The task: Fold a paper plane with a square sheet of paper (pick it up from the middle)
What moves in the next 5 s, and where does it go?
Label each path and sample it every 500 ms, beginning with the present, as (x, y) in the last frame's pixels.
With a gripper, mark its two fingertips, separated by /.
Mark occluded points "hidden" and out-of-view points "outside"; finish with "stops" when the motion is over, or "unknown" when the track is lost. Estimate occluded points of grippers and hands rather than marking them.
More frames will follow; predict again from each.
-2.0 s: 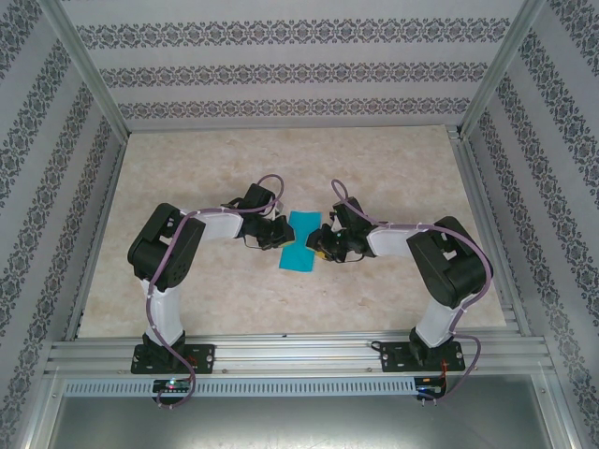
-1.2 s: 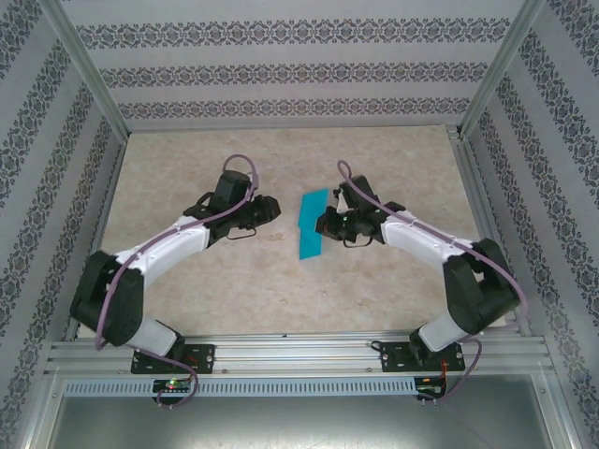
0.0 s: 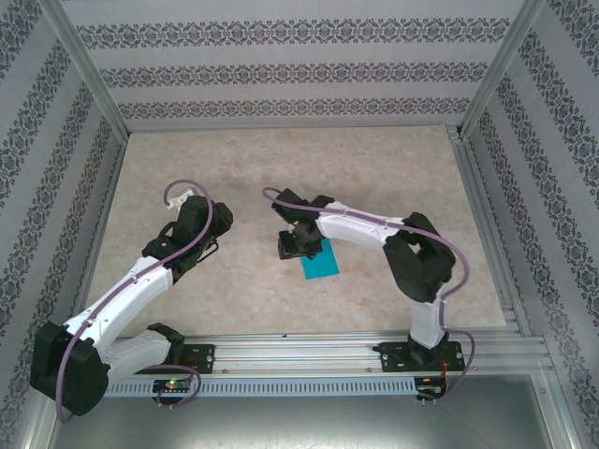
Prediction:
teal folded paper: (314, 247) (313, 247) (308, 245) (308, 245) (308, 245) (307, 245) (307, 245) (308, 246) (308, 246) (305, 246) (301, 247)
robot's left gripper: (210, 220)/(224, 211) (243, 228)/(256, 221) (280, 220)/(287, 216) (296, 221)/(301, 218) (295, 227)/(300, 225) (295, 228)/(300, 225) (295, 228)/(300, 225) (295, 228)/(300, 226) (295, 228)/(300, 226) (295, 228)/(300, 226) (289, 222)/(298, 220)
robot's right gripper: (288, 255)/(300, 254) (304, 255)/(308, 256) (298, 247)/(303, 251) (321, 240)/(328, 246) (319, 247)/(327, 253) (315, 244)/(322, 250) (315, 239)/(322, 246) (315, 234)/(322, 241) (317, 232)/(322, 236) (315, 235)/(319, 239) (313, 239)/(314, 240)

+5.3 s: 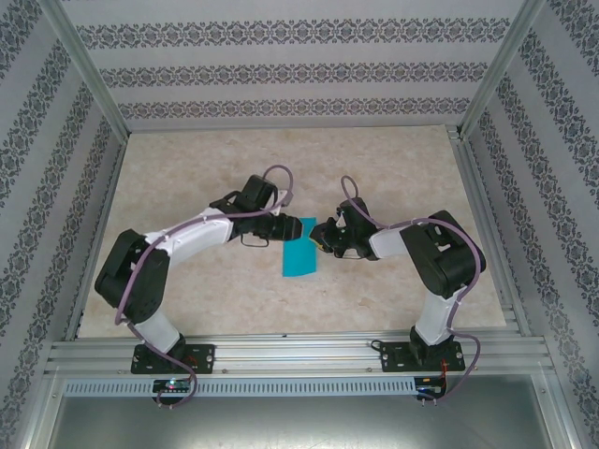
robot's left gripper: (288, 232)/(300, 233) (299, 266)/(312, 281) (302, 267)/(314, 286) (307, 268)/(308, 270) (307, 264)/(307, 264) (301, 262)/(302, 262) (299, 263)/(300, 263) (297, 263)/(298, 263) (296, 258)/(297, 259) (291, 258)/(292, 258) (290, 258)/(292, 259)
robot's right gripper: (310, 238)/(311, 240) (310, 238)/(312, 240) (310, 238)/(312, 240) (311, 237)/(313, 240) (315, 234)/(320, 240) (320, 226)/(323, 229) (306, 228)/(308, 229) (307, 235)/(309, 236) stops

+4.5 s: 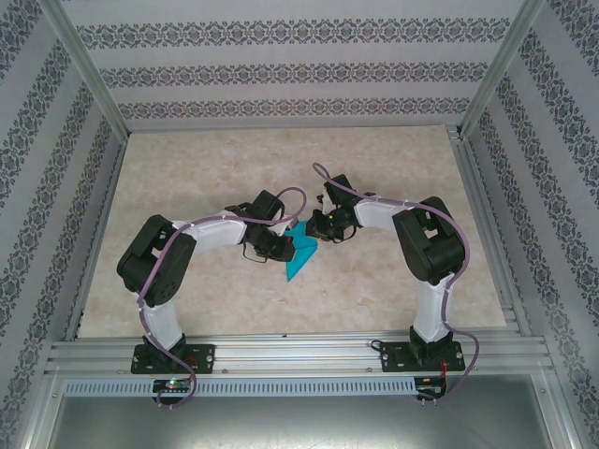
robot's right gripper: (308, 235)/(310, 236) (308, 235)/(310, 236) (308, 235)/(310, 236) (308, 235)/(310, 236) (308, 236)/(310, 236) (308, 236)/(310, 236) (308, 236)/(310, 236) (307, 235)/(310, 236) (317, 229)/(318, 229) (293, 264)/(293, 264) (294, 277)/(294, 277)

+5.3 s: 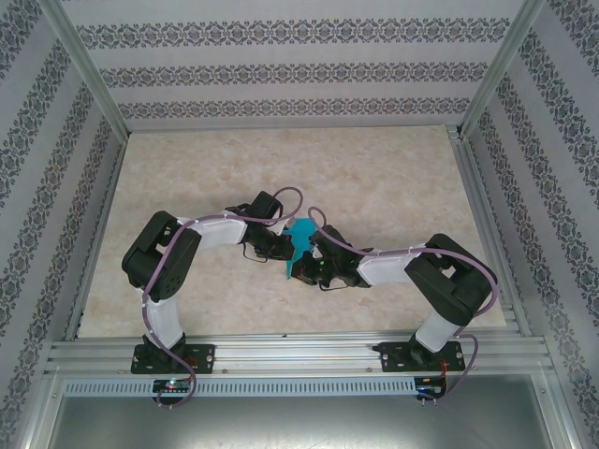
robot's right gripper: (292, 275)/(292, 275) (288, 270)/(288, 270) (288, 271)/(288, 271) (289, 271)/(290, 272) (289, 274)/(290, 274) (297, 262)/(298, 263) (298, 256)/(298, 257) (298, 260)/(299, 261) (300, 259)/(301, 260) (302, 254)/(303, 254) (306, 246)/(307, 247)

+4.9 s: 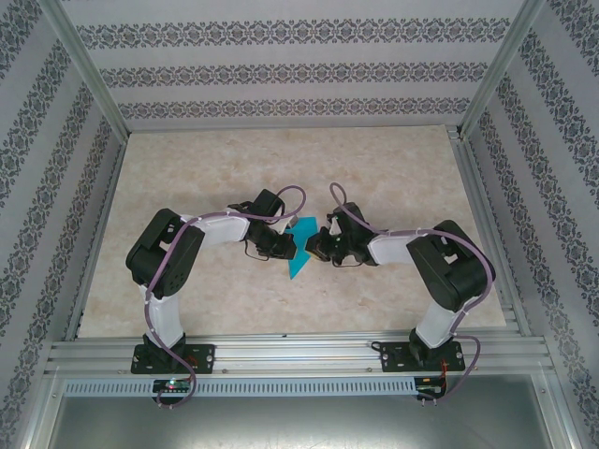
robot's left gripper: (292, 257)/(294, 258) (292, 257)/(294, 258) (292, 257)/(294, 258) (292, 257)/(294, 258) (292, 257)/(294, 258) (291, 257)/(294, 258) (282, 247)/(295, 249) (304, 251)/(310, 251) (305, 267)/(309, 266) (301, 271)/(305, 270) (298, 273)/(301, 273)
robot's right gripper: (305, 249)/(306, 250) (308, 248)/(309, 248) (313, 239)/(315, 240) (314, 241)/(316, 242) (308, 236)/(309, 237) (310, 244)/(311, 245) stops

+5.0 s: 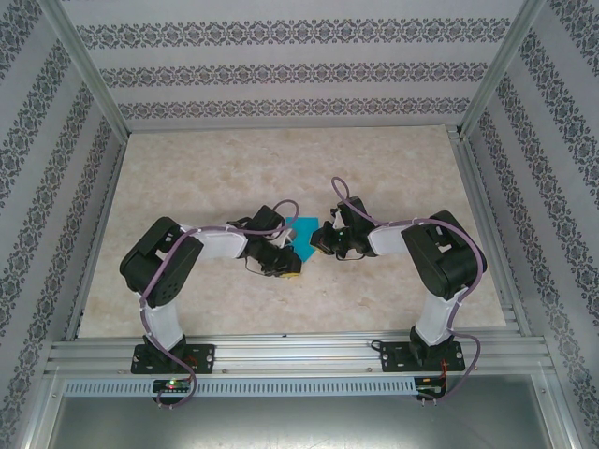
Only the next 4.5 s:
robot's left gripper: (297, 274)/(301, 273) (290, 281)/(294, 280) (301, 261)/(305, 260) (294, 273)/(297, 272) (294, 273)/(296, 272) (293, 273)/(295, 272) (293, 273)/(295, 273) (292, 274)/(294, 274) (291, 276)/(294, 275) (282, 285)/(285, 284)

